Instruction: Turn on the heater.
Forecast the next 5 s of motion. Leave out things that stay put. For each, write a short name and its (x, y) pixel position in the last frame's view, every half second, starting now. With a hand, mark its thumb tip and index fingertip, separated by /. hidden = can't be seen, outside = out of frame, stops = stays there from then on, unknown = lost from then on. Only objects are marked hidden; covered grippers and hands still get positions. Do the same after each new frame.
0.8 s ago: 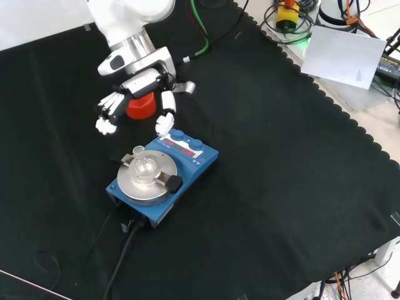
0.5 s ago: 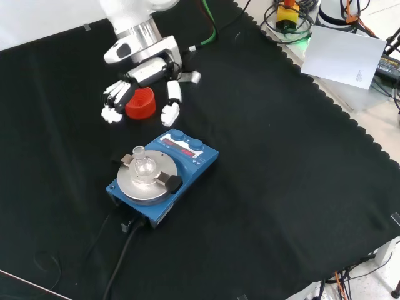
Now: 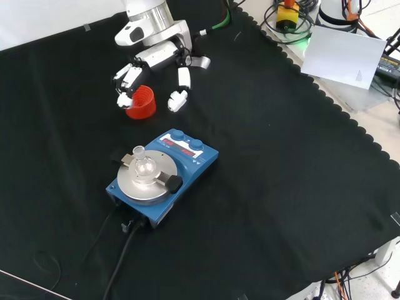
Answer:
white five-fingered robot hand: (173, 109)/(126, 105) (180, 100)/(139, 101) (187, 93)/(152, 100) (195, 90)/(166, 106) (199, 94)/(172, 119) (202, 97)/(178, 125) (205, 100)/(182, 129) (207, 103)/(185, 133) (210, 106)/(189, 137) (211, 109)/(192, 140) (212, 111)/(193, 142)

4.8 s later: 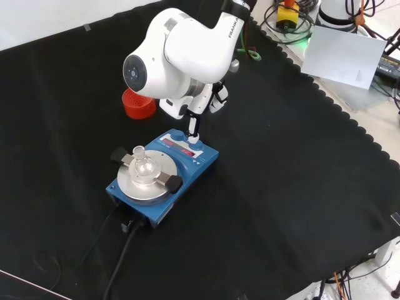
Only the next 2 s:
white five-fingered robot hand: (212, 111)/(193, 142) (212, 110)/(193, 141) (212, 110)/(193, 141) (211, 110)/(193, 141) (210, 103)/(190, 133)

